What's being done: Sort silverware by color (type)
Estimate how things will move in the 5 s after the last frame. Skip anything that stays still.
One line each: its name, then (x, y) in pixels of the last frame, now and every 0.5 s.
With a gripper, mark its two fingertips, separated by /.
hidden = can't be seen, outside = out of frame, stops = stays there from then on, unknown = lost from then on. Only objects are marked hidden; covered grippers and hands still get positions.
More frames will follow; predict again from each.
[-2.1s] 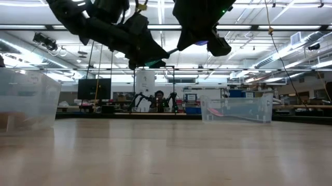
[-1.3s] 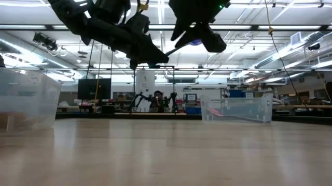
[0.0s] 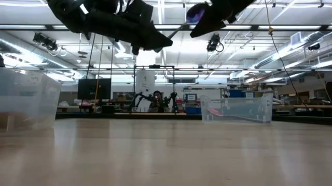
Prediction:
iridescent spoon: (182, 27) (181, 11) (179, 13) (173, 19) (170, 22) (171, 23) (173, 30) (175, 37) (181, 44) (193, 52) (207, 62)
robot's left gripper: (171, 43)/(172, 43) (175, 26)/(176, 26) (173, 27)/(173, 27) (165, 33)/(166, 32) (162, 39)/(162, 39) (162, 40)/(163, 40) (165, 40)/(165, 40) (163, 47)/(171, 49) (161, 61)/(168, 61) (159, 70)/(165, 70) (153, 66)/(158, 63)
robot's right gripper: (192, 36)/(195, 36) (190, 15)/(193, 21) (181, 16)/(183, 22) (168, 17)/(172, 21) (169, 13)/(171, 17) (168, 18)/(170, 21) (168, 21)/(168, 21) (167, 31)/(168, 32) (175, 42)/(175, 42) (184, 51)/(184, 51) (202, 61)/(202, 61)

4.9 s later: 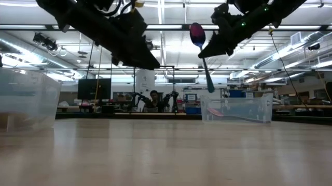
iridescent spoon: (202, 57) (225, 80) (242, 92) (243, 92) (241, 105) (243, 114) stops
clear plastic bin: (237, 108) (237, 108) (238, 108) (239, 108) (242, 108) (244, 108) stops
robot's left gripper: (154, 68)/(159, 66) (152, 49)/(156, 44) (152, 45)/(155, 42) (152, 47)/(156, 44) (150, 41)/(153, 37) (133, 41)/(134, 38) (133, 50)/(133, 47) (116, 53)/(114, 48) (102, 48)/(100, 42) (93, 47)/(90, 40) (93, 43)/(90, 37)
robot's right gripper: (198, 56)/(198, 56) (222, 82)/(222, 82) (236, 92)/(236, 92) (236, 91)/(236, 91) (232, 105)/(232, 105) (235, 111)/(237, 112) (222, 79)/(223, 81) (216, 48)/(216, 51) (225, 47)/(225, 50) (241, 39)/(239, 43) (244, 33)/(242, 38)

